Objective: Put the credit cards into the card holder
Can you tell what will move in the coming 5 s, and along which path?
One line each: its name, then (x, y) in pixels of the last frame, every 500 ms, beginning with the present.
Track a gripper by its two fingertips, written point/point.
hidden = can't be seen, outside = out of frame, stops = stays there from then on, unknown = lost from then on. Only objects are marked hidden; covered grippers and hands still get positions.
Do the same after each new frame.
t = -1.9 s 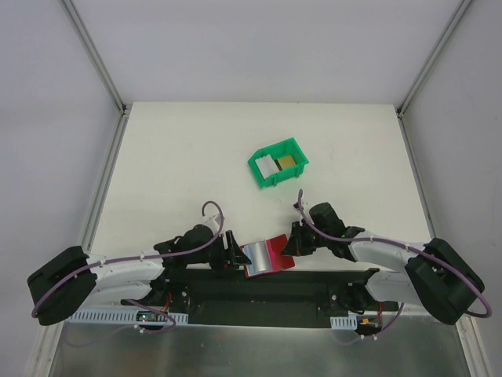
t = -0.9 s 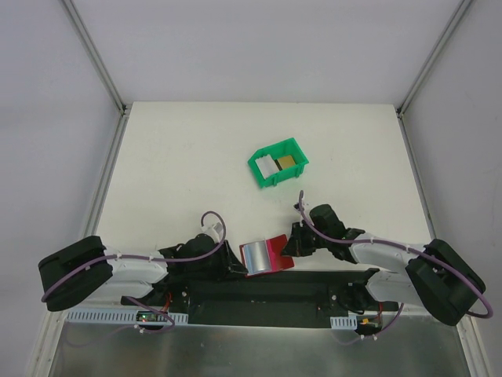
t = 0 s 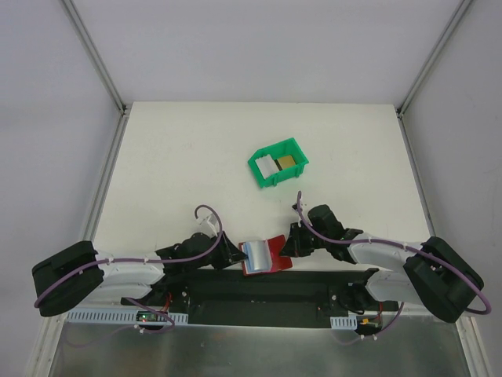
red card holder: (265, 255) (265, 255) (266, 255) (266, 254) (267, 254) (266, 251) (261, 243) (256, 234) (253, 231) stops
robot's left gripper: (243, 256)/(246, 255) (244, 253)/(245, 253) (245, 252)/(246, 251) (245, 251)/(245, 251) (246, 250)/(246, 250) (244, 249)/(244, 249) (235, 220)/(235, 220) stops
robot's right gripper: (279, 254)/(279, 254) (279, 254)/(279, 254) (279, 254)/(279, 254) (279, 253)/(279, 253) (278, 253)/(278, 253) (278, 251)/(278, 251) (268, 223)/(271, 222) (255, 209)/(257, 209) (241, 227)/(242, 227) (240, 228)/(241, 228) (254, 231)/(255, 231)

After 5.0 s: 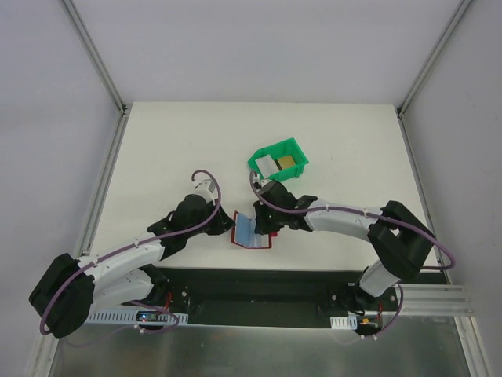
robot's left gripper: (234, 222)/(234, 222) (228, 228)/(228, 228) (227, 231)/(227, 231) (230, 226)/(230, 226) (234, 222)/(234, 222) (230, 226)/(230, 226) (226, 232)/(226, 232) (228, 228)/(228, 228) (232, 224)/(232, 224) stops
robot's right gripper: (255, 231)/(256, 231) (269, 235)/(269, 235) (278, 222)/(280, 221) (249, 211)/(251, 211) (239, 222)/(241, 221) (263, 230)/(265, 230) (270, 234)/(271, 234) (257, 219)/(263, 219) (267, 160)/(277, 161) (277, 164)/(288, 164) (279, 170)/(289, 169)

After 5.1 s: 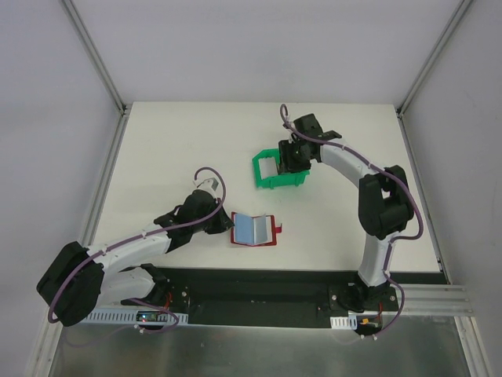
green plastic bin: (281, 167) (281, 168) (283, 167) (283, 168) (283, 169) (281, 169) (277, 169) (274, 170) (271, 170) stops
gold credit card with black stripe: hidden hidden hidden hidden hidden hidden hidden hidden (274, 167) (274, 166) (251, 193)
robot's right gripper: (280, 172)/(290, 171) (281, 168)/(293, 167) (291, 166)/(303, 164) (276, 160)/(294, 159) (265, 169)/(283, 169) (263, 167)/(276, 167) (265, 167)/(273, 168) (267, 167)/(270, 168) (269, 165)/(270, 166) (276, 155)/(276, 155) (246, 193)/(246, 193)

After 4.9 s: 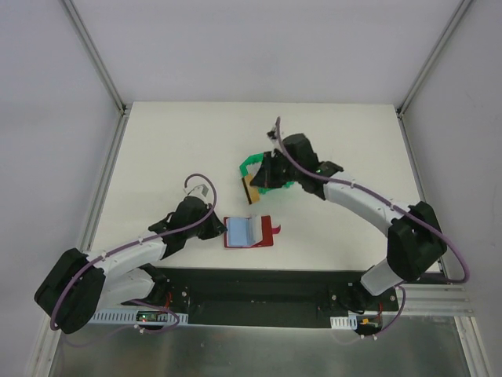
gold credit card with black stripe: (251, 188) (250, 228) (255, 231) (257, 231) (255, 231) (254, 232) (256, 232) (253, 232) (247, 234) stops
robot's right gripper: (251, 183)/(251, 183) (249, 222)/(249, 222) (254, 226)/(254, 226) (255, 224)/(255, 224) (253, 226)/(253, 226) (253, 227)/(253, 227) (255, 226)/(255, 226) (253, 227)/(253, 227) (246, 229)/(246, 229) (247, 227)/(247, 227) (243, 228)/(249, 229)

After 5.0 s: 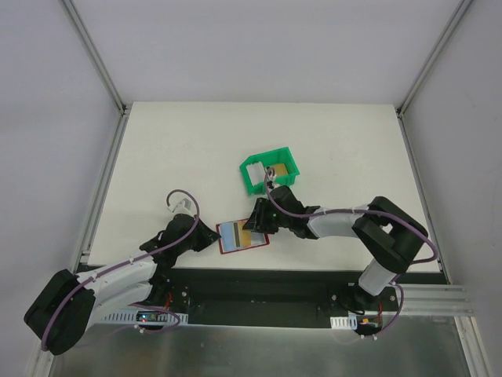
robot's left gripper: (218, 234)/(218, 234) (218, 232)/(218, 232) (218, 232)/(218, 232) (220, 226)/(220, 226) (223, 222)/(223, 222) (227, 221)/(227, 221) (241, 219)/(241, 219) (220, 230)/(220, 230) (219, 234)/(219, 234) (222, 231)/(222, 231) (227, 219)/(227, 219)
robot's right gripper: (244, 227)/(250, 229) (242, 231)/(248, 231) (235, 232)/(239, 232) (237, 227)/(248, 226) (233, 227)/(244, 225) (246, 230)/(248, 230) (249, 231)/(250, 230) (257, 221)/(260, 220) (254, 226)/(256, 225) (250, 225)/(253, 225) (258, 226)/(260, 226)

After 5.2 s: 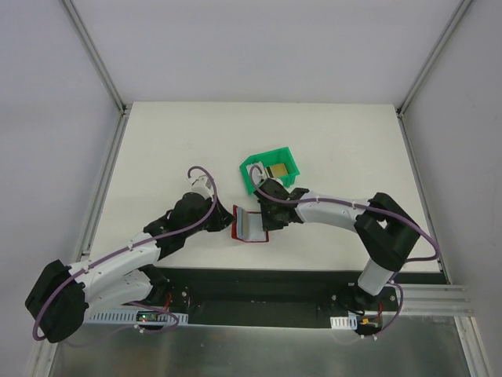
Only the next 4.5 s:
red card holder: (249, 225) (256, 228) (248, 235) (248, 237) (248, 236) (250, 235) stops
robot's left gripper: (234, 217)/(234, 217) (243, 220)/(243, 220) (223, 237)/(223, 237) (224, 236)/(224, 236) (224, 236)/(224, 236) (227, 232)/(227, 232) stops
robot's right gripper: (264, 228)/(266, 228) (269, 227)/(271, 227) (267, 218)/(270, 218) (261, 225)/(263, 225) (261, 230)/(263, 230) (245, 230)/(247, 230) (235, 224)/(237, 224) (263, 222)/(266, 223) (265, 227)/(268, 227) (262, 229)/(263, 229)

